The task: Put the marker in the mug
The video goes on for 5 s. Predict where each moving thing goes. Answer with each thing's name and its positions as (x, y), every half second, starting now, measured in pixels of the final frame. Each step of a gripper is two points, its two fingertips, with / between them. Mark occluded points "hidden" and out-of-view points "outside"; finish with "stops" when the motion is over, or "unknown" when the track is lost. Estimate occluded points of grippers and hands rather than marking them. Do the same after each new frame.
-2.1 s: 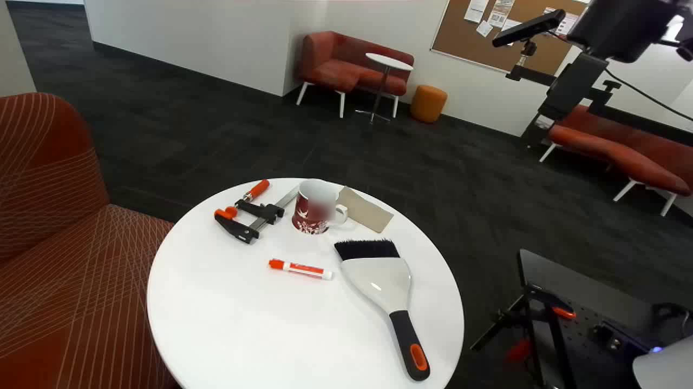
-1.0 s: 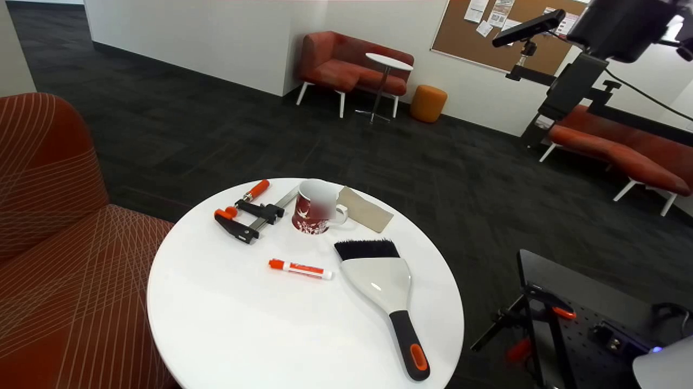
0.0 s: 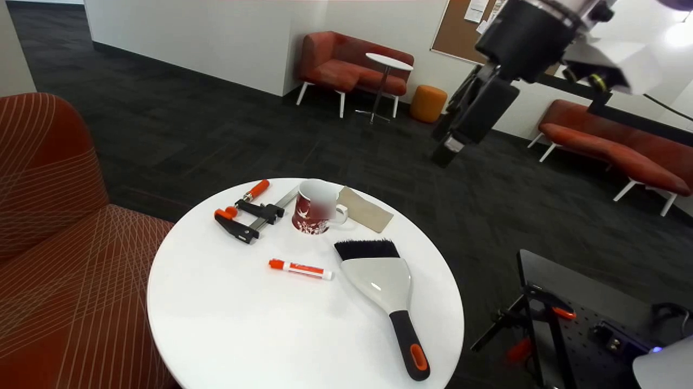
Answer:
red and white marker: (301, 269) (301, 269) (301, 269) (301, 269) (301, 269) (301, 269) (301, 269) (301, 269) (301, 269) (301, 268) (298, 256)
gripper: (435, 138)/(435, 161) (377, 175)/(375, 202) (343, 202)/(336, 231) (335, 214)/(327, 243) (333, 213)/(328, 244) (316, 224)/(313, 259) (301, 233)/(296, 267) (297, 240)/(291, 274) (294, 245)/(288, 278) (291, 257)/(288, 275) (285, 257)/(283, 264)

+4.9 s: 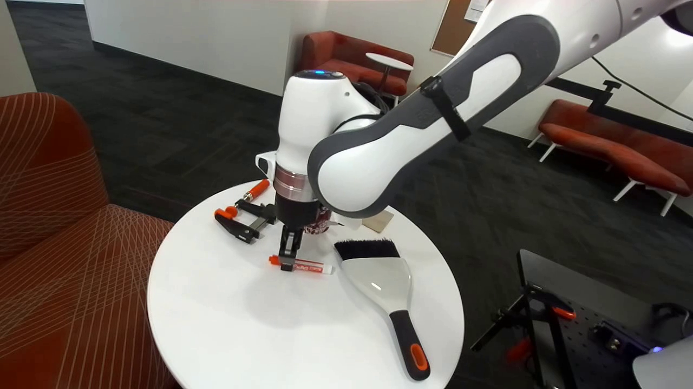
red and white marker: (301, 265) (290, 230) (300, 207) (311, 184) (312, 165) (308, 146) (310, 149) (311, 150) (313, 149) (315, 154) (317, 165)
gripper: (288, 261)/(286, 268) (275, 229)/(273, 235) (288, 177)/(285, 184) (301, 161)/(299, 168) (296, 158)/(294, 164) (296, 135)/(291, 140) (300, 136)/(293, 141) (306, 137)/(298, 140) (314, 135)/(306, 137) (317, 137)/(309, 138) (320, 148)/(312, 149)

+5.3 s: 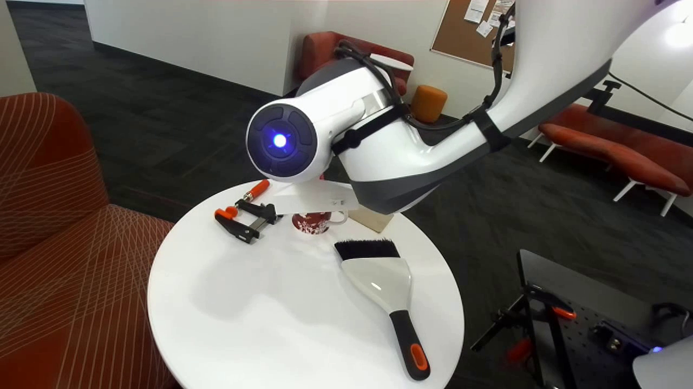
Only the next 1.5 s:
red and white marker: (318, 172) (318, 190) (316, 198) (314, 199)
gripper: (321, 154)/(313, 155) (319, 167)/(312, 168) (328, 169)/(303, 172) (331, 145)/(289, 147)

